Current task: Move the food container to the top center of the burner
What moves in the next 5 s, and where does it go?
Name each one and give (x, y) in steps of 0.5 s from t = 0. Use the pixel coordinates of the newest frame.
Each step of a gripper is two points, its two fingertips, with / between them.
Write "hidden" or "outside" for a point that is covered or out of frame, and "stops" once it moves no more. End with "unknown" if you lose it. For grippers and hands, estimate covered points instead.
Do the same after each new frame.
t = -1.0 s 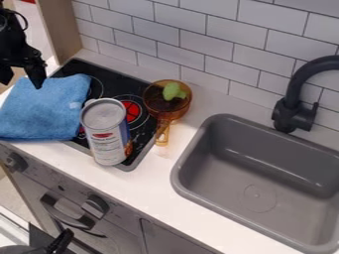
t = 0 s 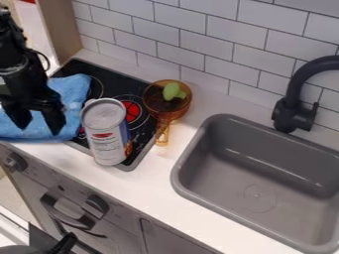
food can: (107, 131) (107, 131) (107, 131) (107, 130) (107, 122) (106, 111) (105, 94) (104, 80) (105, 71) (105, 64) (105, 64)
black robot gripper: (22, 129)/(56, 135) (50, 146)/(85, 154) (68, 156)/(105, 164) (73, 154)/(111, 158) (80, 145)/(117, 148) (83, 133)/(119, 136) (83, 113)/(118, 116) (84, 97)/(119, 98) (85, 85)/(119, 85) (83, 77)/(117, 76) (68, 81)/(103, 80)

